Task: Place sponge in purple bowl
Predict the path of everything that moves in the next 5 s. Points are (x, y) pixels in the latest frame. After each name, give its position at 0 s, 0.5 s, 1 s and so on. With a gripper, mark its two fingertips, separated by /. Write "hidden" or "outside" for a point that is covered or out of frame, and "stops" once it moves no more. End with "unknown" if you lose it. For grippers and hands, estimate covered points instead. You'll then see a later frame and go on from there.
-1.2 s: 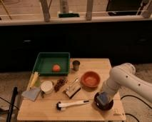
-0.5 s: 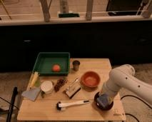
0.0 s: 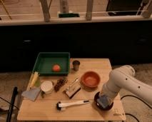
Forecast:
robot's right gripper: (104, 101)/(101, 98) (105, 103)/(101, 98) (110, 106)/(96, 94) (111, 106)/(96, 93) (112, 106)/(97, 93) (113, 106)/(98, 93) (114, 105)/(98, 92) stops

